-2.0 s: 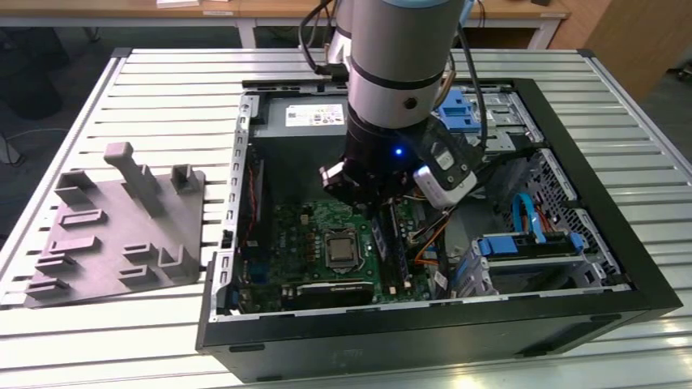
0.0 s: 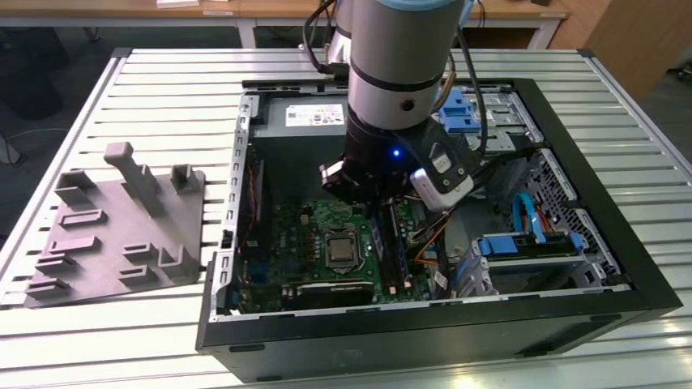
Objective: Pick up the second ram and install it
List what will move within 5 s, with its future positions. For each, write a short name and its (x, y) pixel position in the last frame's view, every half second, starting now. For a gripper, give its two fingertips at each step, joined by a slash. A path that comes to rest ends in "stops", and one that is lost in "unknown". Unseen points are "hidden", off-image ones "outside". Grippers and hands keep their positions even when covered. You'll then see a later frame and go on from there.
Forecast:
RAM stick: (376, 218) (377, 220) (377, 222) (377, 223) (378, 225) (379, 229) (380, 233) (381, 236) stops
gripper: (376, 216)/(373, 216) (376, 214)/(373, 214) (377, 216)/(374, 216) (381, 219)/(378, 220) (382, 222)/(379, 223) (385, 226)/(382, 226) (385, 229)/(382, 229) (386, 233)/(383, 233) (388, 235)/(385, 235) stops

